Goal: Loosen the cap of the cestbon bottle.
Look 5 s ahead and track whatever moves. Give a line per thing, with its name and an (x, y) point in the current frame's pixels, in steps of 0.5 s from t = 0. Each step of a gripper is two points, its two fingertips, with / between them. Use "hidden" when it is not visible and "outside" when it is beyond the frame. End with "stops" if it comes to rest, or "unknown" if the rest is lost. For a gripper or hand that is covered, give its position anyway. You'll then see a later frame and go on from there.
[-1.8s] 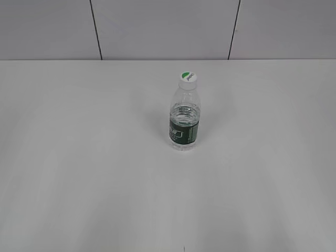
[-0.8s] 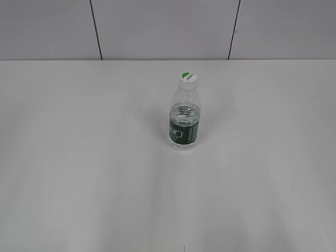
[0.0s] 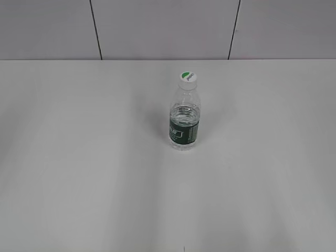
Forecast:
robot's left gripper: outside outside outside (31, 33)/(57, 42) (72, 67)/(91, 82) (97, 89)/(109, 109) (118, 109)/(129, 128) (134, 105)/(149, 121) (152, 106)/(165, 123) (169, 119)/(179, 138) (172, 125)/(183, 143)

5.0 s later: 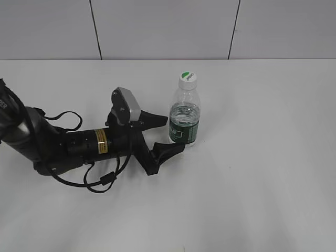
clear water bottle with green label: (185, 113) (185, 113) (185, 113) (185, 113) (185, 113) (186, 112) (186, 112) (186, 112) (187, 112) (187, 116) (183, 124)
robot's left gripper: (172, 125)/(183, 143) (173, 119)/(185, 137) (174, 113)/(187, 130) (177, 115)/(190, 132) (176, 117)/(189, 134) (182, 116)/(195, 132) (194, 115)/(207, 132) (195, 114)/(207, 130) (197, 113)/(206, 125) (198, 113)/(207, 125) (196, 126)/(201, 141)

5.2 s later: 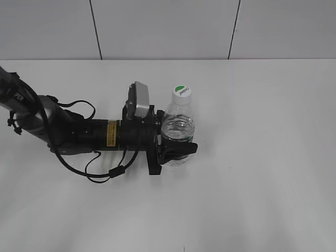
clear water bottle with green label: (178, 128) (175, 128) (171, 129) (168, 130) (167, 130) (167, 129) stops
robot's left gripper: (193, 131)/(197, 146) (184, 135)/(188, 150) (182, 131)/(187, 146) (182, 131)/(187, 145) (182, 131)/(187, 145) (182, 130)/(187, 144) (181, 129)/(187, 142) stops
robot's right gripper: outside outside outside outside outside outside outside (328, 15)/outside (288, 38)/(315, 38) (213, 54)/(240, 49) (177, 64)/(206, 59)

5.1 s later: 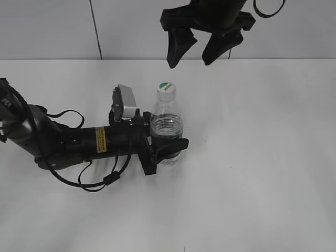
robot's right gripper: (173, 64)/(202, 61) (155, 79)/(185, 74) (152, 91)/(181, 85) (154, 92)/(180, 87) (155, 92)/(179, 87) (154, 92)/(178, 87) (153, 92)/(176, 88) (157, 92)/(175, 88) (160, 92)/(174, 88) (162, 94)/(172, 86) (165, 96)/(168, 84)

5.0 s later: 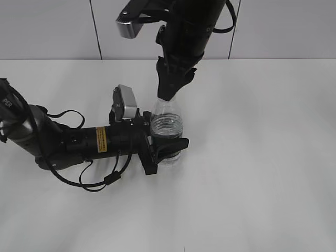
robot's right gripper: (166, 96)/(168, 84) (169, 97)/(165, 84) (174, 97)/(163, 85) (176, 96)/(164, 85) (171, 98)/(163, 76) (158, 66)/(180, 54) (155, 77)/(182, 69) (153, 96)/(178, 87) (160, 94)/(174, 88) (162, 96)/(171, 87) (167, 98)/(166, 85)

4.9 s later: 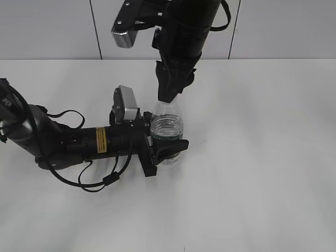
robot's right gripper: (166, 98)/(166, 85) (170, 97)/(165, 84) (170, 97)/(164, 84) (174, 103)/(164, 79) (161, 89)/(169, 66) (161, 74)/(189, 63) (155, 75)/(185, 67) (152, 95)/(180, 86) (160, 94)/(174, 89) (162, 97)/(170, 87) (166, 99)/(166, 86)

